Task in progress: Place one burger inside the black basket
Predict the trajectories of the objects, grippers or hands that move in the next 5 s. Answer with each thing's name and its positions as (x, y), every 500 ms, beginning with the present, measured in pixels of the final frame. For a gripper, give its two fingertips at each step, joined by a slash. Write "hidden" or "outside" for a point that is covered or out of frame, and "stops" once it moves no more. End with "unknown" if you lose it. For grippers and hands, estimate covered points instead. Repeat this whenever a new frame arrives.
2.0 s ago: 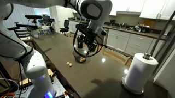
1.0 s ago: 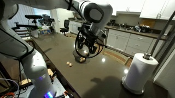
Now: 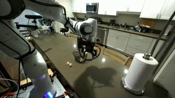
gripper: (92, 60)/(85, 57) (92, 59)/(84, 56) (92, 57)/(84, 55) (92, 52)/(85, 51) (90, 51)/(83, 49) (89, 51)/(83, 50) (88, 51)/(82, 49) (88, 50)/(82, 49) (88, 50)/(83, 48) (88, 51)/(83, 50) (89, 52)/(83, 51)

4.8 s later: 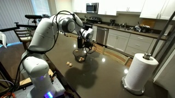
small toy burger: (87, 54) (87, 54) (87, 54) (87, 54) (87, 54) (88, 53) (88, 51) (88, 50) (87, 47) (85, 47) (82, 49)
gripper: (89, 52)/(83, 50) (89, 53)/(83, 51) (90, 53)/(84, 52) (90, 53)/(85, 53) (89, 54)/(87, 53) (89, 53)/(88, 53) (90, 53)/(88, 53) (89, 51)/(88, 50) (88, 48)/(87, 48) (86, 47)/(85, 47) (83, 49)/(82, 49)

